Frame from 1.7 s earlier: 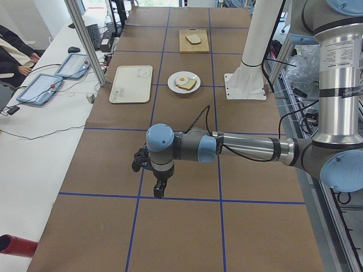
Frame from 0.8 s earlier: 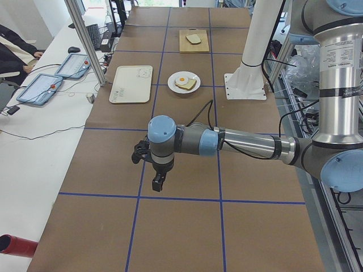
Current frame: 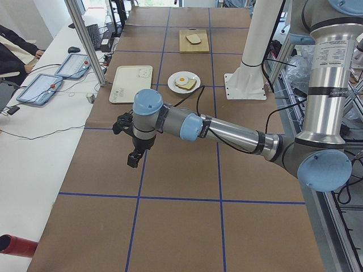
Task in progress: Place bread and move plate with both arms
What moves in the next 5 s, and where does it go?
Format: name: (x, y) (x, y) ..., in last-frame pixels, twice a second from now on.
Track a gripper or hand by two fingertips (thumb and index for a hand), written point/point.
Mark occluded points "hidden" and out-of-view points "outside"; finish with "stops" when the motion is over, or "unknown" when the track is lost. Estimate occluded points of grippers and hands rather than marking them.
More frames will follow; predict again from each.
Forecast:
hand on the left: (32, 66)/(33, 69) (32, 66)/(33, 68) (32, 66)/(33, 68) (36, 63)/(38, 64) (45, 56)/(48, 56) (54, 49)/(58, 48) (62, 46)/(68, 45) (71, 48)/(77, 48) stops
robot's right gripper: (175, 5)/outside (177, 19)/(175, 15) (184, 31)/(183, 27) (187, 37)/(186, 33) (189, 37)/(188, 33) (190, 38)/(189, 34) (190, 39)/(189, 36) (190, 38)/(190, 37) (190, 37)/(190, 37) (191, 35)/(191, 35) (186, 33)/(186, 33)

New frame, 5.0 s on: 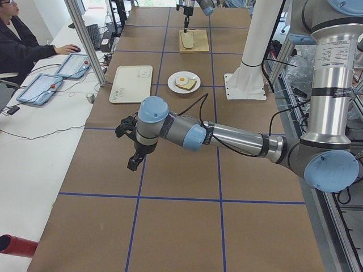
plain bread slice: (187, 40) (179, 40) (173, 51) (171, 62) (179, 72) (185, 79) stops
hand on the left: (73, 49)/(79, 49) (73, 48)/(79, 49) (70, 48)/(75, 49) (68, 49)/(72, 49) (69, 48)/(74, 48) (72, 45)/(77, 45) (80, 38)/(85, 38) (88, 31)/(94, 31) (79, 33)/(83, 34) (62, 40)/(66, 41) (47, 47)/(50, 49)
robot's left gripper: (134, 168)/(147, 153) (134, 169)/(147, 153) (135, 169)/(147, 153) (135, 170)/(147, 154) (135, 170)/(147, 154) (135, 171)/(147, 154) (135, 171)/(147, 154) (135, 170)/(147, 154) (134, 167)/(147, 152) (137, 155)/(148, 138) (148, 138)/(155, 120)
robot's right gripper: (185, 33)/(185, 33) (177, 33)/(177, 33) (170, 39)/(170, 39) (170, 55)/(171, 55) (180, 66)/(180, 66) (189, 73)/(189, 73) (188, 72)/(190, 70) (176, 56)/(179, 51) (166, 38)/(168, 32) (171, 20)/(169, 14) (184, 8)/(184, 3)

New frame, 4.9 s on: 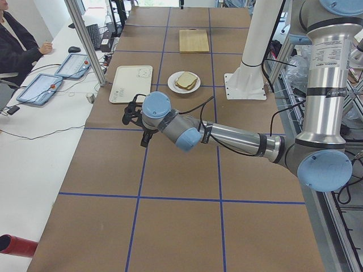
plain bread slice: (186, 80) (186, 80) (186, 80) (186, 80) (186, 80) (186, 80) (186, 80) (186, 80) (186, 80) (183, 71) (175, 64)
white round plate: (184, 82) (184, 82) (184, 82) (184, 82) (184, 82) (184, 82) (184, 82) (184, 82) (184, 82) (181, 74) (174, 68)
bread slice with fried egg: (185, 83) (185, 83) (185, 83) (185, 83) (185, 83) (185, 83) (185, 83) (185, 82) (185, 82) (183, 75) (176, 68)
hand on the left: (49, 45)/(52, 47) (40, 55)/(43, 55) (32, 65)/(35, 64) (32, 66)/(34, 66) (31, 67)/(33, 68) stops
hand on the right: (47, 43)/(50, 44) (43, 50)/(46, 50) (39, 57)/(43, 56) stops
robot's left gripper: (146, 141)/(153, 123) (157, 127)/(160, 109) (166, 114)/(167, 99) (171, 111)/(171, 96) (176, 103)/(176, 91) (181, 94)/(181, 87) (184, 95)/(184, 88) (188, 93)/(187, 88) (188, 92)/(188, 88) (189, 85)/(189, 84) (181, 75)/(181, 74)

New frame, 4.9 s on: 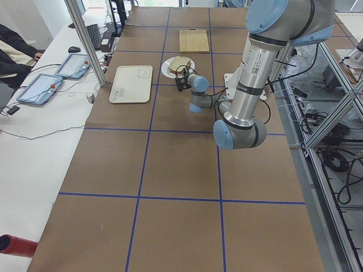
plain bread slice: (180, 63) (156, 69) (132, 74) (126, 76) (126, 77) (126, 78) hidden hidden hidden hidden (126, 78)
white round plate: (178, 67) (155, 73) (132, 78) (127, 80) stops
bread slice with fried egg: (180, 67) (157, 72) (134, 78) (129, 79) (129, 80) (130, 81) hidden hidden hidden hidden (130, 81)
hand on the left: (32, 67)/(33, 69) (32, 67)/(33, 69) (31, 67)/(33, 69) outside outside outside outside (20, 60)/(24, 64) (23, 59)/(27, 63) (27, 58)/(31, 62) (30, 57)/(35, 61)
hand on the right: (37, 58)/(42, 56) (37, 58)/(42, 56) (37, 57)/(42, 55) (38, 57)/(43, 55) (39, 56)/(43, 54) (39, 53)/(43, 51) (34, 40)/(38, 37) (30, 27)/(33, 23) outside outside outside
robot's left gripper: (184, 77)/(184, 76) (161, 73)/(161, 72) (141, 80)/(140, 79) (137, 83)/(136, 82) (145, 87)/(141, 78) (151, 89)/(150, 76) (144, 101)/(148, 90) (124, 122)/(133, 113) (107, 163)/(121, 150) (116, 193)/(128, 176) (135, 199)/(144, 180)

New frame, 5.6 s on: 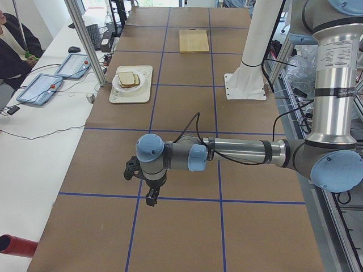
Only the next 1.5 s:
hand on the left: (33, 57)/(38, 60) (36, 54)/(41, 57) (37, 52)/(43, 54) (37, 52)/(43, 53)

